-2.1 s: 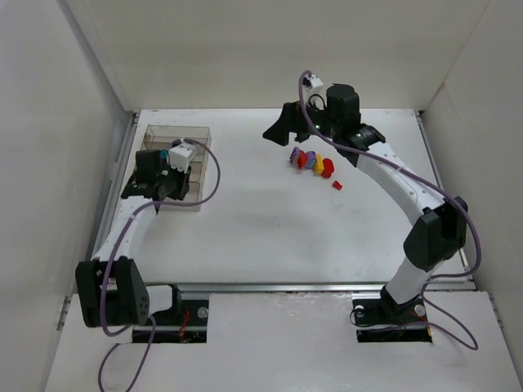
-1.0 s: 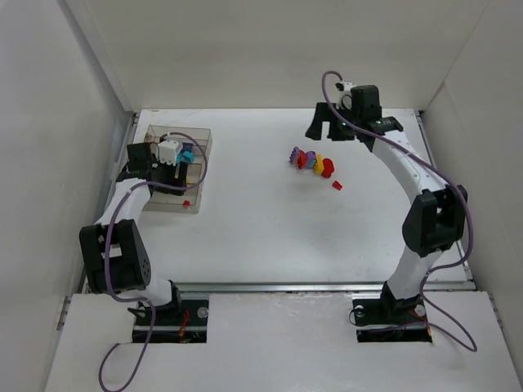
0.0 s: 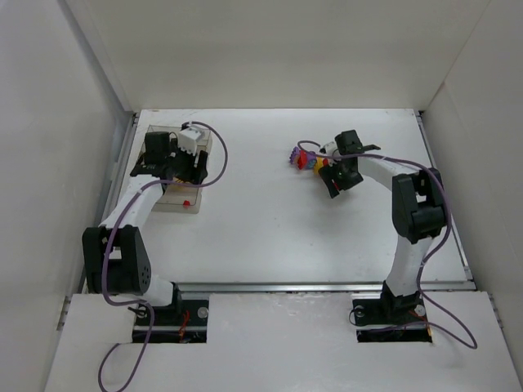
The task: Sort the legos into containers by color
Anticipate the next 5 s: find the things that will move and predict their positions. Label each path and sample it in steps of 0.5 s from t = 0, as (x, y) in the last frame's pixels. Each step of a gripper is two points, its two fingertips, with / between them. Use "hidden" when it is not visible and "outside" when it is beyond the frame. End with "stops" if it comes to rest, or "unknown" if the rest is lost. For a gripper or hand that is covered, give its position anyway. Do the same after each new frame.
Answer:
small red lego: (337, 185) (337, 187) (320, 161) (283, 104) (268, 102) (265, 108) hidden hidden (221, 135) hidden (177, 197)
robot's left gripper: (190, 166)/(206, 173) (188, 164)/(205, 171) (200, 162)/(216, 174) (239, 112)/(259, 134) (254, 102)/(271, 117) (253, 100)/(269, 113) (257, 103)/(266, 110) (261, 106)/(265, 108) (226, 133)/(229, 135) (162, 187)/(166, 188) (161, 195)/(173, 199)
robot's right gripper: (332, 196)/(347, 187) (336, 184)/(338, 183) (330, 174)/(333, 172) (273, 95)/(276, 96) (269, 93)/(272, 93) (264, 100)/(267, 101) (261, 102)/(264, 103) (258, 102)/(265, 103) (261, 103)/(281, 107) (273, 104)/(293, 108) (273, 106)/(293, 110)

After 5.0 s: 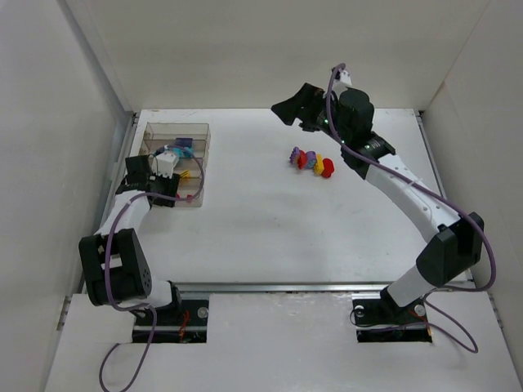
red lego brick: (302, 159) (302, 159) (302, 159) (302, 159) (302, 159) (297, 159) (285, 159) (272, 159) (268, 159) (264, 159) (260, 160)
rounded purple lego with blue print: (311, 160) (311, 160) (311, 160) (311, 160) (310, 159) (305, 158) (292, 156) (280, 154) (276, 153) (272, 154) (267, 156)
yellow lego: (319, 164) (319, 164) (319, 164) (319, 164) (319, 164) (314, 161) (301, 158) (288, 155) (287, 156) (296, 165) (305, 174)
rounded red lego: (328, 168) (328, 168) (328, 168) (328, 168) (327, 167) (322, 163) (310, 161) (298, 159) (298, 161) (306, 169) (315, 178)
robot's left gripper: (160, 195)/(174, 199) (164, 188)/(179, 192) (185, 172)/(200, 178) (188, 168)/(202, 174) (188, 168)/(202, 173) (207, 161)/(223, 174) (252, 152)/(263, 173) (258, 147)/(267, 163) (260, 149)/(265, 157) (255, 153)/(260, 160) (252, 152)/(257, 159)
robot's right gripper: (273, 106)/(293, 111) (280, 112)/(300, 116) (324, 146)/(349, 149) (319, 159)/(341, 156) (316, 169)/(338, 166) (315, 168)/(331, 166) (288, 159)/(304, 154) (284, 164)/(300, 159) (284, 164)/(299, 159) (297, 159)/(314, 158) (304, 180)/(321, 180)

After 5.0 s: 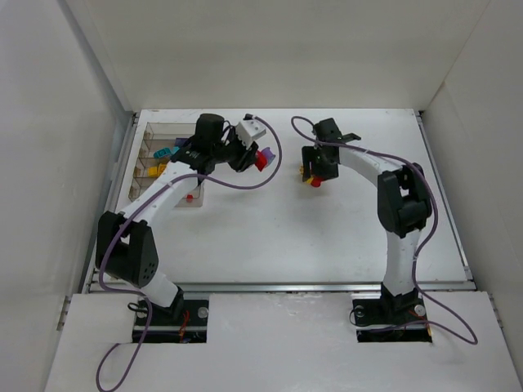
purple studded lego: hidden hidden (252, 152) (254, 144) (254, 144) (254, 145) (239, 144) hidden hidden hidden (198, 135)
red lego brick: (260, 160) (259, 158) (258, 148) (259, 137) (260, 137) (261, 138) (276, 132) (282, 132) (273, 140) (270, 136) (270, 135)
rounded purple lego with blue print: (267, 156) (267, 154) (266, 144) (266, 134) hidden hidden hidden hidden hidden hidden hidden
robot's left gripper: (252, 152)/(257, 159) (249, 151)/(255, 158) (250, 140)/(256, 145) (254, 134)/(260, 138) (254, 135)/(261, 139) (254, 135)/(260, 139) (245, 141)/(252, 146) (187, 135)/(195, 137) (178, 130)/(186, 131) (175, 120)/(183, 121) (175, 127)/(195, 128)
robot's right gripper: (304, 180)/(321, 180) (298, 178)/(321, 175) (260, 160)/(279, 148) (259, 153)/(279, 145) (258, 147)/(275, 138) (260, 147)/(274, 138) (274, 138)/(291, 135) (280, 141)/(297, 139) (272, 146)/(288, 143) (270, 144)/(286, 141) (270, 139)/(287, 135)

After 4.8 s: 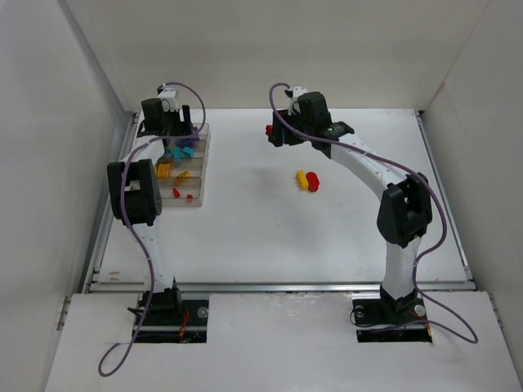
red lego brick: (270, 131) (270, 140) (268, 144) (265, 151) (265, 153) (265, 151) (260, 149) (258, 118) (266, 114) (268, 114) (264, 116)
rounded purple lego with blue print: hidden hidden (276, 140) (273, 146) (272, 146) (271, 146) (264, 148) (268, 117) (279, 113) (280, 113) (276, 113)
robot's left gripper: (172, 125)/(191, 126) (188, 122)/(204, 126) (231, 125)/(237, 151) (265, 142)/(264, 169) (265, 145)/(265, 158) (264, 147)/(264, 157) (254, 151)/(256, 161) (251, 113)/(256, 123) (266, 113)/(270, 124) (266, 111)/(270, 123) (262, 110)/(266, 122)
robot's right gripper: (270, 138)/(286, 135) (271, 147)/(286, 141) (269, 152)/(281, 147) (268, 157)/(280, 151) (264, 161)/(275, 154) (264, 160)/(275, 154) (273, 152)/(288, 147) (289, 122)/(298, 125) (290, 105)/(287, 107) (283, 110)/(280, 113) (276, 110)/(275, 111)

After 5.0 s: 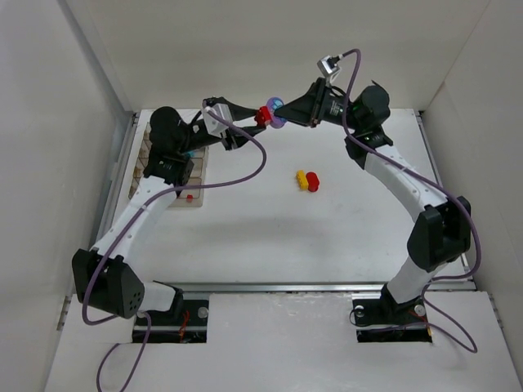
red lego brick: (263, 116) (222, 117) (186, 141) (183, 177) (184, 189) (183, 193) stops
rounded purple lego with blue print: (275, 113) (286, 105) (285, 110) (281, 116) (276, 126) (271, 136) (269, 146) (266, 156) (266, 153) (262, 150) (244, 141)
robot's left gripper: (260, 112)/(264, 123) (224, 119)/(231, 126) (173, 140)/(181, 144) (175, 181)/(180, 187) (171, 181)/(181, 195) (183, 145)/(194, 162) (248, 140)/(247, 168) (261, 151)/(259, 168) (262, 149)/(262, 159) (264, 149)/(264, 157) (232, 131)/(236, 138)
robot's right gripper: (276, 111)/(274, 112) (290, 104)/(291, 107) (284, 106)/(288, 108) (278, 116)/(283, 118) (278, 120)/(283, 121) (270, 138)/(275, 131) (268, 159)/(269, 147) (263, 164)/(263, 152) (264, 161)/(264, 148) (263, 160)/(263, 147) (262, 160)/(270, 129)

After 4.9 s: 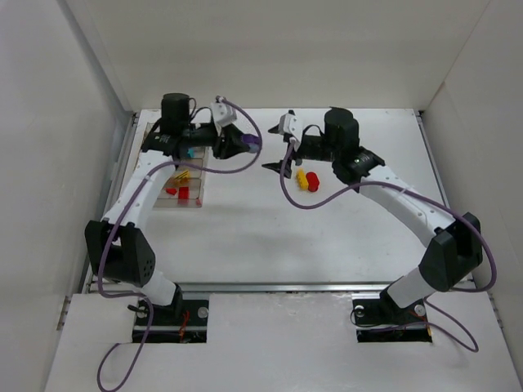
rounded purple lego with blue print: (250, 143) (212, 134) (181, 127) (184, 133) (184, 133) hidden hidden hidden hidden hidden hidden
robot's left gripper: (247, 138)/(250, 147) (189, 130)/(196, 132) (176, 126)/(183, 127) (172, 125)/(189, 127) (183, 91)/(204, 101) (201, 144)/(220, 154) (194, 154)/(215, 165) stops
robot's right gripper: (262, 164)/(267, 132) (263, 144)/(276, 118) (261, 142)/(274, 119) (260, 133)/(277, 111) (296, 108)/(323, 96) (312, 164)/(333, 163) (306, 176)/(327, 173) (311, 190)/(328, 186) (309, 181)/(323, 176) (301, 180)/(313, 176) (302, 177)/(315, 176)

